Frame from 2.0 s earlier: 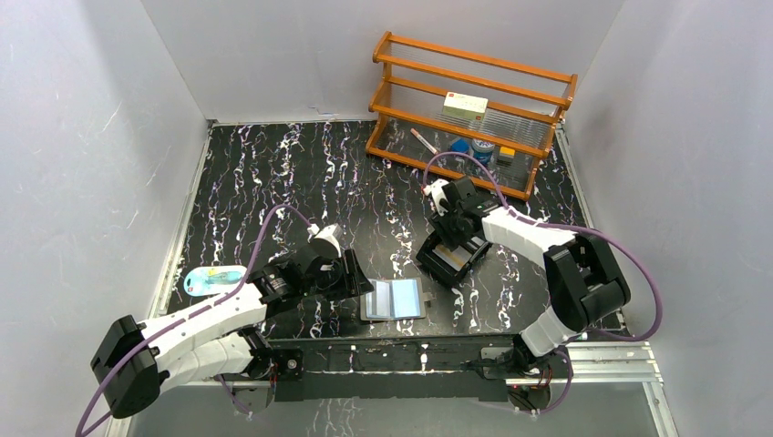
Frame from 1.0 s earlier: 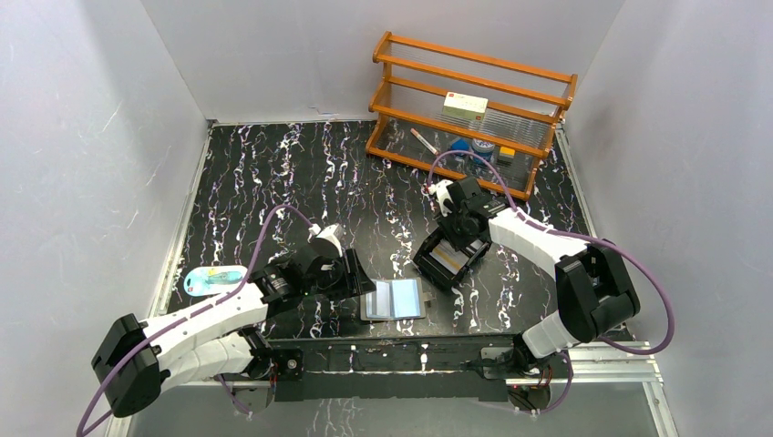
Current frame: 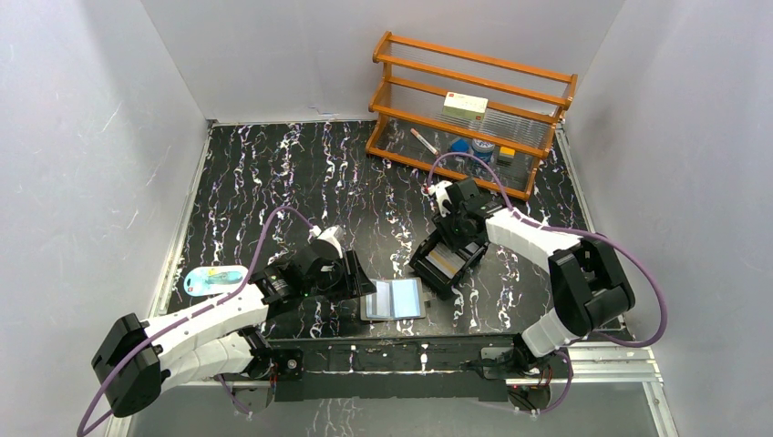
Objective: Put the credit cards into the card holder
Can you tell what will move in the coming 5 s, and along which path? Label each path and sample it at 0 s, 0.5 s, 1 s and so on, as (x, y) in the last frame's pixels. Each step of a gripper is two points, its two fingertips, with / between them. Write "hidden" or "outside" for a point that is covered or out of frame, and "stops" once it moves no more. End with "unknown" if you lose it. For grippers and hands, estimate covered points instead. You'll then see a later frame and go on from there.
silver credit card: hidden hidden (462, 247) (464, 242) (450, 234) (418, 247) (410, 264) (404, 284) (398, 301) (396, 303) (391, 304)
robot's left gripper: (360, 292)/(375, 288) (367, 288)/(382, 286) (381, 277)/(396, 275) (366, 276)/(382, 274) (356, 289)/(373, 286) (352, 299)/(372, 296) (357, 302)/(371, 300) (360, 307)/(362, 307) stops
robot's right gripper: (448, 246)/(459, 239) (450, 248)/(457, 243) (455, 245)/(457, 243) (467, 231)/(467, 231) (456, 218)/(456, 218) (423, 242)/(423, 242) (415, 260)/(415, 260) (401, 280)/(401, 280) (397, 289)/(397, 289) (398, 291)/(398, 291) (392, 293)/(392, 293)

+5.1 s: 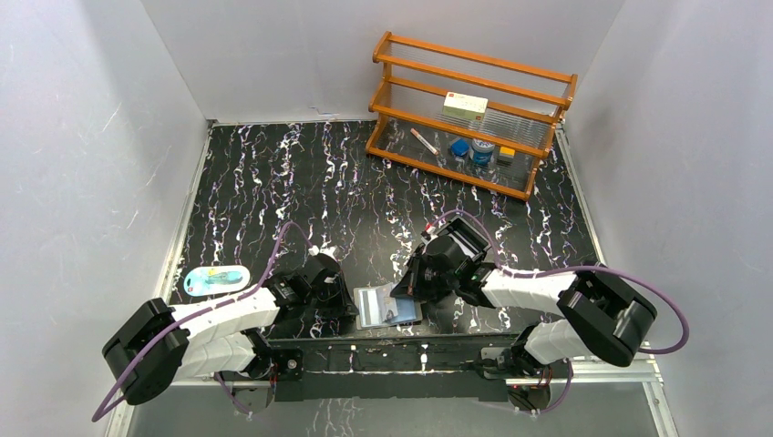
silver credit card: (390, 304) (394, 304) (392, 304) (390, 303) (391, 304) (395, 305) (396, 305) (391, 305) (389, 305) (384, 305) (374, 305)
robot's right gripper: (392, 293)/(392, 293) (395, 298)/(398, 299) (395, 297)/(398, 298) (390, 297)/(390, 297) (392, 298)/(395, 299) (397, 301)/(403, 303) (401, 304)/(403, 304) (392, 303)/(394, 303) (394, 299)/(405, 300) (385, 302)/(394, 302) (376, 301)/(384, 300)

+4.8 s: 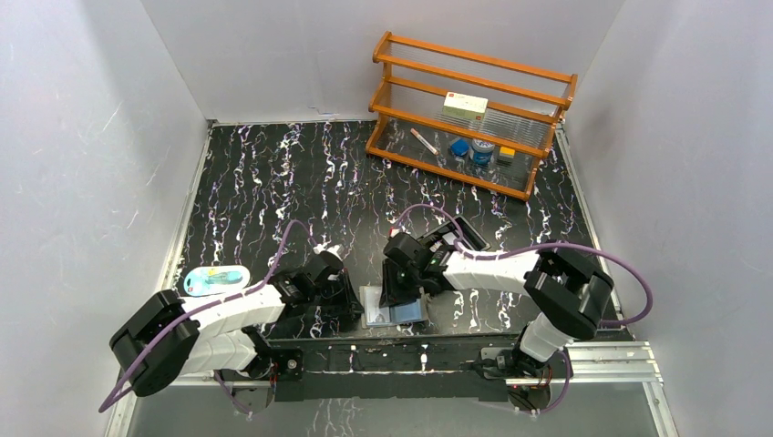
silver credit card: (379, 305) (366, 305) stops
silver credit card: hidden hidden hidden (460, 251) (460, 251) (460, 251) (460, 252) (460, 252) (461, 249) (453, 242) (403, 256)
robot's left gripper: (361, 309)/(362, 309) (347, 308)/(349, 307) (343, 296)/(356, 293) (345, 293)/(358, 291) (345, 293)/(358, 291) (345, 293)/(358, 291) (345, 293)/(358, 291) (346, 293)/(358, 291) (349, 292)/(361, 290) (368, 281)/(381, 277) (381, 264)/(392, 261)
robot's right gripper: (380, 304)/(388, 304) (375, 286)/(387, 284) (422, 245)/(437, 239) (446, 238)/(462, 230) (446, 247)/(462, 238) (441, 245)/(456, 238) (442, 247)/(451, 243) (448, 244)/(451, 242) (462, 233)/(462, 233) (446, 217)/(446, 217) (412, 242)/(412, 242)

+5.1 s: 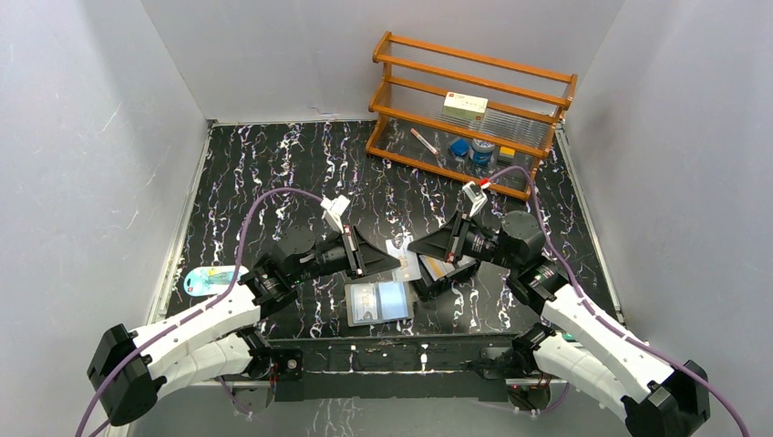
silver credit card: (364, 304) (364, 304) (364, 304) (364, 304) (363, 305) (354, 308) stops
silver credit card: (403, 258) (386, 274) (368, 300) stops
robot's left gripper: (399, 260)/(400, 260) (383, 276)/(384, 276) (367, 303)/(369, 303) (369, 304)/(371, 303) (370, 303)/(371, 303) (366, 305)/(367, 304) (360, 305)/(361, 305) (361, 307)/(363, 306) (364, 305)/(365, 304) (361, 307)/(371, 302) (358, 306)/(371, 300)
robot's right gripper: (408, 245)/(408, 245) (411, 249)/(415, 251) (400, 288)/(406, 288) (401, 296)/(410, 296) (404, 301)/(411, 301) (398, 304)/(402, 304) stops

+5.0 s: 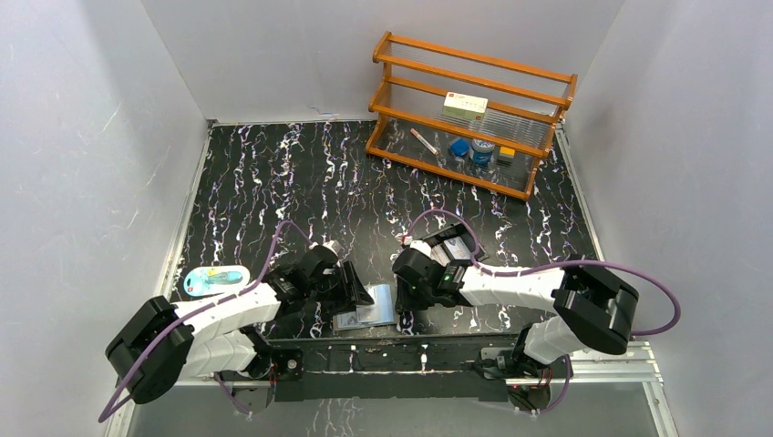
silver credit card: (366, 304) (368, 304) (370, 304) (369, 304) (373, 303) (375, 305) (376, 305) (376, 305) (377, 305) (380, 304) (382, 301)
robot's left gripper: (358, 306)/(371, 300) (362, 307)/(375, 302) (361, 307)/(376, 301) (357, 300)/(376, 295) (362, 300)/(382, 296) (367, 304)/(385, 297) (359, 300)/(380, 293) (337, 298)/(356, 293) (328, 311)/(341, 307) (336, 311)/(342, 309) (337, 311)/(344, 309)
robot's right gripper: (397, 307)/(402, 306) (395, 306)/(399, 306) (395, 306)/(399, 306) (396, 307)/(400, 307) (394, 306)/(398, 306) (393, 306)/(396, 306) (393, 302)/(399, 302) (382, 300)/(393, 300) stops

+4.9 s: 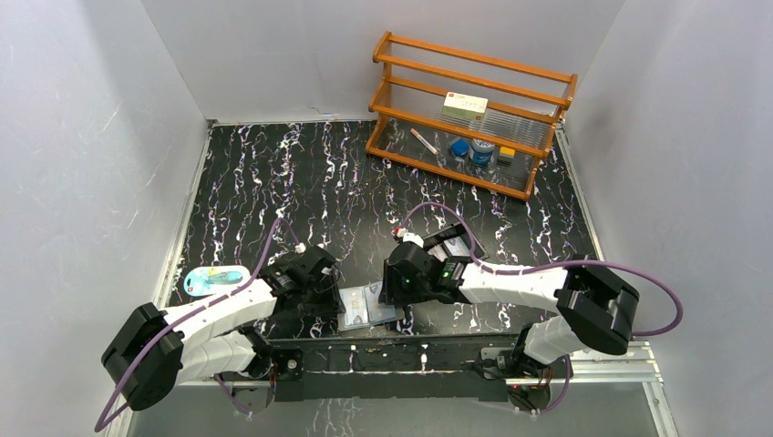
silver credit card: (382, 302) (382, 299) (381, 297) (377, 298) (367, 301) (359, 302) (356, 304) stops
robot's left gripper: (337, 311)/(344, 309) (338, 310)/(345, 308) (338, 310)/(345, 308) (338, 310)/(345, 308) (338, 310)/(345, 308) (338, 311)/(346, 308) (338, 301)/(350, 297) stops
robot's right gripper: (379, 299)/(393, 299) (377, 296)/(391, 295) (378, 294)/(390, 293) (369, 294)/(381, 293) (368, 295)/(368, 295) (369, 297)/(369, 297) (382, 295)/(385, 295) (392, 298)/(399, 297) (397, 269)/(412, 267) (439, 242)/(460, 238) (437, 245)/(460, 240)

